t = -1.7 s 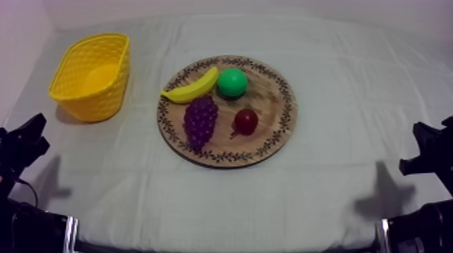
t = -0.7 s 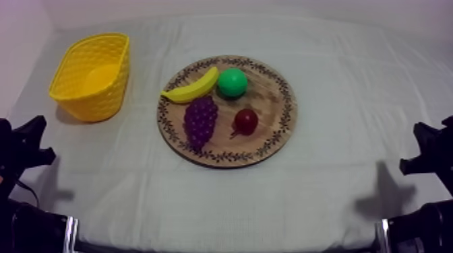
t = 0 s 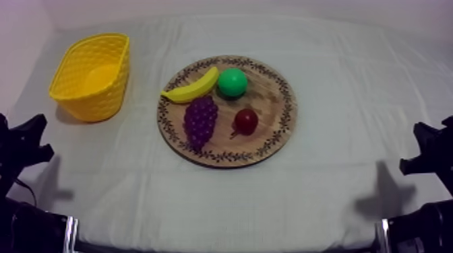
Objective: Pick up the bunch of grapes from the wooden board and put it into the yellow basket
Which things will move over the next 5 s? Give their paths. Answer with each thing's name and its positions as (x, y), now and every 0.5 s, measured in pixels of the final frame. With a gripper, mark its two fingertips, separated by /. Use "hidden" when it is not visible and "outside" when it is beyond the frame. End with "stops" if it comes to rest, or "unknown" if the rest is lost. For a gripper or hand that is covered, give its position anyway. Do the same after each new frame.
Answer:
robot's left gripper: (44, 124)/(44, 124) (35, 84)/(35, 84) (50, 11)/(50, 11) outside (186, 32)/(186, 32) (192, 78)/(192, 78) (177, 86)/(177, 86) (179, 87)/(184, 87) (159, 94)/(198, 96) (161, 101)/(207, 105) (167, 116)/(209, 123)

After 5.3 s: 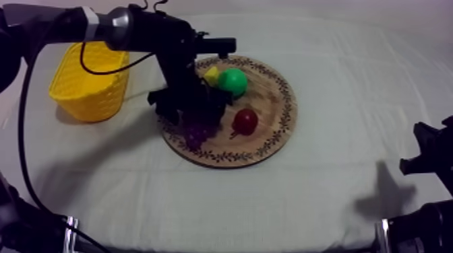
purple bunch of grapes: (199, 122) (199, 122) (199, 122) (201, 115) (200, 98) (133, 76) (58, 73) (62, 56) (78, 60) (102, 74) (100, 79)
robot's left gripper: (173, 118)/(213, 127) (178, 117)/(218, 126) (182, 121)/(212, 128) (185, 121)/(211, 127) (187, 108)/(215, 114) (129, 87)/(159, 87) (54, 89)/(79, 84) (53, 64)/(76, 59) (76, 76)/(98, 73) (72, 73)/(111, 68) (72, 69)/(107, 65)

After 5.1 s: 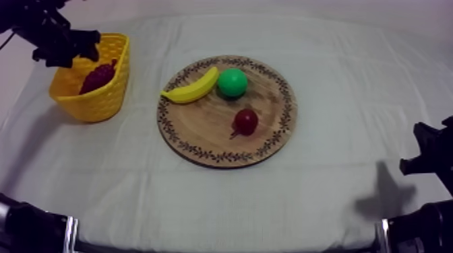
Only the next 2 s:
robot's left gripper: (71, 68)/(100, 65) (62, 72)/(63, 72) (54, 122)/(54, 122) (47, 131)/(47, 131) (40, 125)/(40, 125)

